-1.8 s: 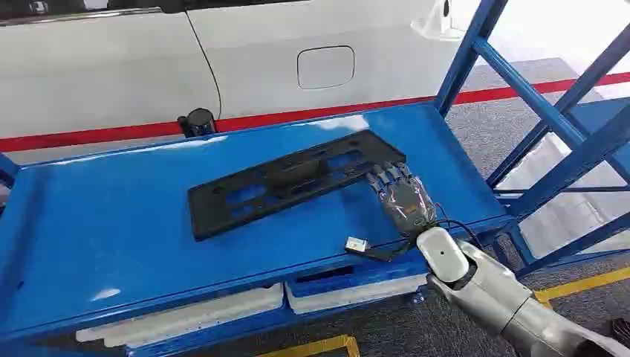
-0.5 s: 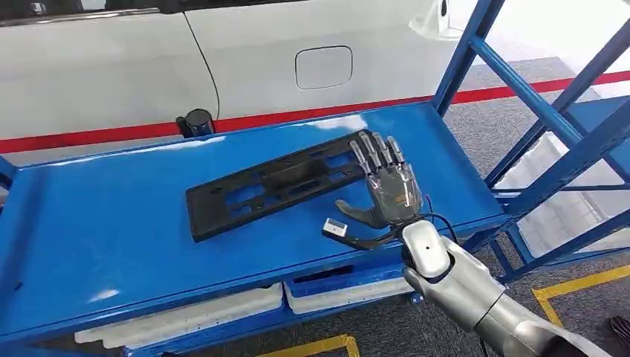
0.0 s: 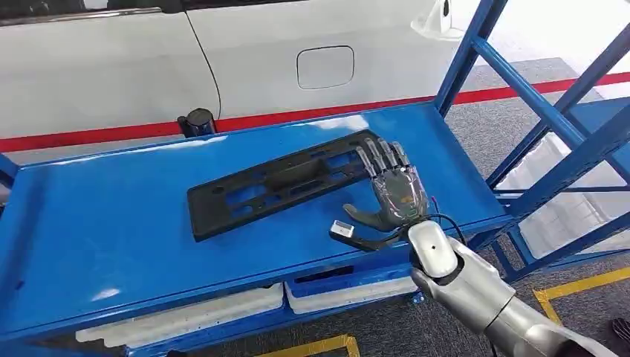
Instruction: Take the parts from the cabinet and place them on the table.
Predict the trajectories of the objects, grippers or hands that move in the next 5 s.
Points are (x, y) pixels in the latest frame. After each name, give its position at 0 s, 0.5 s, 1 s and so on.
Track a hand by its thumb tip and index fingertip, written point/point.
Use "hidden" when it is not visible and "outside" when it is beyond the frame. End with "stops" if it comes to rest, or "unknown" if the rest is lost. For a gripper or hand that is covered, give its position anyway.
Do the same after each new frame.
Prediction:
black plastic panel: (294, 184) (294, 184) (294, 184) (294, 184) (294, 184) (294, 184) (294, 184) (277, 193) (293, 196) (304, 201) (313, 203)
five-fingered robot hand: (345, 206)/(357, 147) (345, 207)/(358, 149) (346, 209)/(359, 151) (352, 211)/(358, 154) (365, 212)/(358, 159) (378, 208)/(359, 160) (381, 204)/(359, 161) (378, 201)/(355, 157) (377, 199)/(353, 157) (381, 200)/(359, 159) (381, 203)/(361, 166)

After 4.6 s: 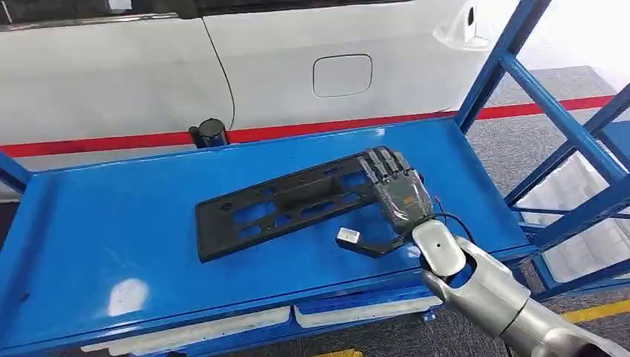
black plastic panel: (306, 202) (315, 203) (324, 203) (333, 204) (344, 193) (333, 140) (332, 127) (541, 64) (615, 108) (615, 115) (613, 116)
five-fingered robot hand: (382, 200)/(360, 159) (381, 203)/(361, 168) (379, 206)/(362, 177) (378, 209)/(363, 185) (383, 208)/(369, 188) (400, 173)/(387, 149) (408, 164)/(397, 140) (522, 110)/(508, 106) outside outside outside

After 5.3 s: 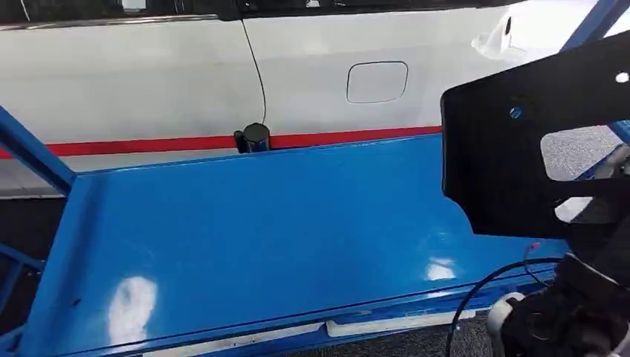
black plastic panel: (610, 113) (598, 89) (590, 88) (543, 114) (521, 137) (507, 158) (505, 142) (502, 126) (498, 122) (488, 122) (490, 123)
five-fingered robot hand: (628, 163)/(602, 170) (569, 134)/(524, 138) (549, 132)/(503, 135) (487, 169)/(456, 175) (462, 193)/(437, 200) (448, 212)/(427, 219) (443, 198)/(424, 205) (437, 183)/(421, 192) (440, 182)/(425, 191) (439, 182)/(424, 192) (439, 186)/(421, 195)

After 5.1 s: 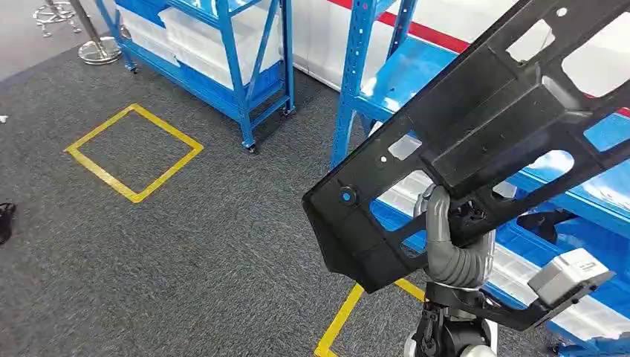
black plastic panel: (492, 123) (443, 114) (430, 116) (416, 117) (400, 120) (393, 123) (393, 124) (385, 124) (372, 124) (377, 130) (371, 127)
five-fingered robot hand: (440, 187)/(422, 196) (387, 185)/(376, 196) (380, 187)/(369, 198) (373, 190)/(362, 200) (355, 193)/(346, 202) (350, 195)/(341, 204) (349, 198)/(340, 206) (343, 200)/(335, 207) (334, 201)/(327, 208) (338, 204)/(330, 211) (333, 201)/(324, 208)

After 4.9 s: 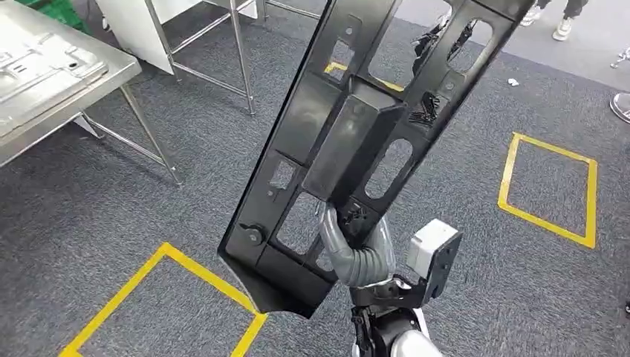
black plastic panel: (363, 129) (400, 117) (437, 104) (478, 97) (487, 97) (493, 98) (503, 94) (493, 91) (499, 92) stops
five-fingered robot hand: (328, 204)/(319, 210) (355, 191)/(344, 201) (382, 177)/(369, 192) (420, 169)/(405, 187) (427, 169)/(411, 187) (432, 169)/(416, 187) (442, 170)/(425, 188) (432, 164)/(416, 182) (439, 166)/(422, 184) (436, 165)/(419, 183) (440, 169)/(423, 187)
human hand on the right: outside outside outside outside outside outside (54, 81)/(47, 82) (114, 58)/(107, 59) (151, 47)/(144, 48) (138, 52)/(131, 53) (138, 54)/(131, 55)

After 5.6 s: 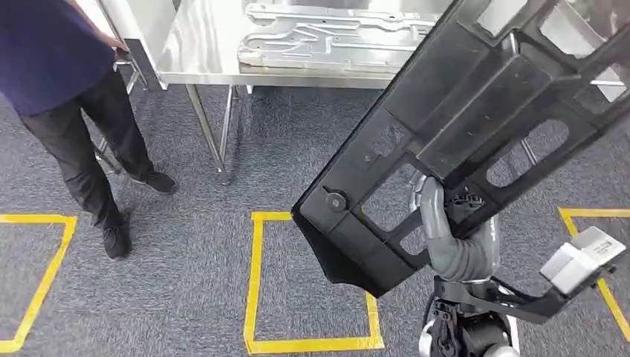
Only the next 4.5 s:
black plastic panel: (486, 103) (498, 109) (478, 101) (457, 105) (426, 106) (436, 108) (426, 61) (430, 57) (440, 53) (471, 45)
five-fingered robot hand: (431, 178)/(414, 194) (445, 186)/(428, 202) (428, 177)/(413, 192) (410, 178)/(398, 192) (388, 175)/(378, 187) (392, 178)/(383, 190) (396, 129)/(388, 142) (412, 108)/(403, 122) (429, 91)/(420, 106) (456, 96)/(447, 109)
human hand on the right: (127, 49)/(120, 51) (145, 71)/(137, 73) (144, 84)/(135, 86) (151, 108)/(141, 110) (163, 115)/(152, 119) (212, 106)/(200, 112) (180, 109)/(169, 114) (121, 134)/(109, 140) (63, 158)/(50, 166) outside
human hand on the left: outside outside outside outside outside (8, 2)/(4, 15) (14, 9)/(19, 29) outside outside outside

